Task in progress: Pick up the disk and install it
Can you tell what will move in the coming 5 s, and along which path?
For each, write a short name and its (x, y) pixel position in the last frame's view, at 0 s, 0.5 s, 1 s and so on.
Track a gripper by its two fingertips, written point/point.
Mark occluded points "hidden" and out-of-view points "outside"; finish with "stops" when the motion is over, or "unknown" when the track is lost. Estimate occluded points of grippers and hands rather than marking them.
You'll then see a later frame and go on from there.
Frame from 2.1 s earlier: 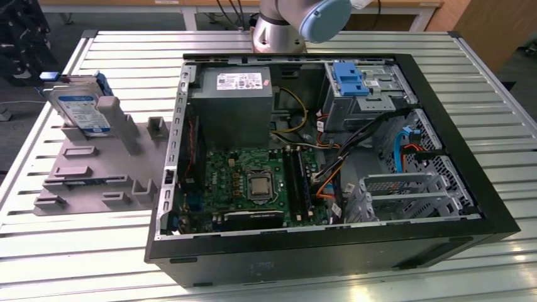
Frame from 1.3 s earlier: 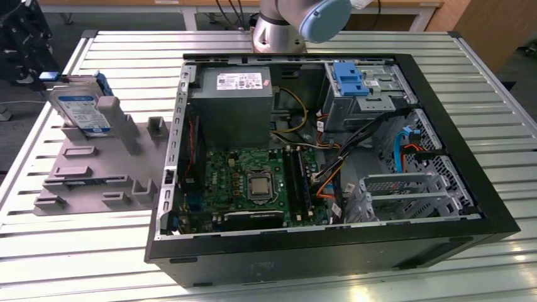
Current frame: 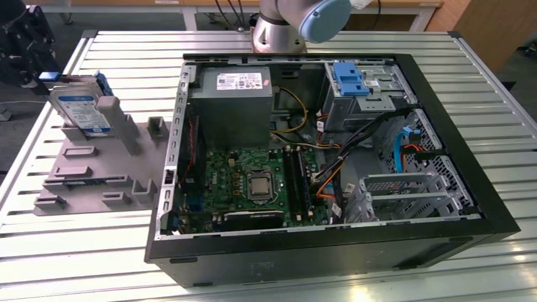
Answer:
gripper: (58, 73)/(46, 93) (59, 75)/(48, 95) (60, 76)/(49, 96) (61, 77)/(49, 97) (61, 77)/(50, 97) (62, 78)/(51, 98) (63, 81)/(52, 100) (63, 84)/(54, 100) (64, 85)/(55, 101) stops

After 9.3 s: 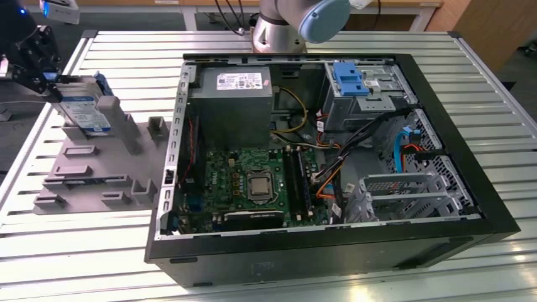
hard drive in blue caddy: (84, 107) (84, 106) (83, 106) (83, 105) (81, 103) (80, 101) (78, 98) (77, 96) (75, 93) (73, 91) (72, 89)
gripper: (64, 89)/(57, 102) (63, 90)/(58, 101) (63, 90)/(58, 101) (62, 89)/(57, 99) (61, 87)/(55, 97) (59, 84)/(53, 95) (57, 82)/(51, 92) (55, 79)/(49, 89) (54, 76)/(47, 87) (52, 74)/(45, 84) (50, 71)/(43, 81)

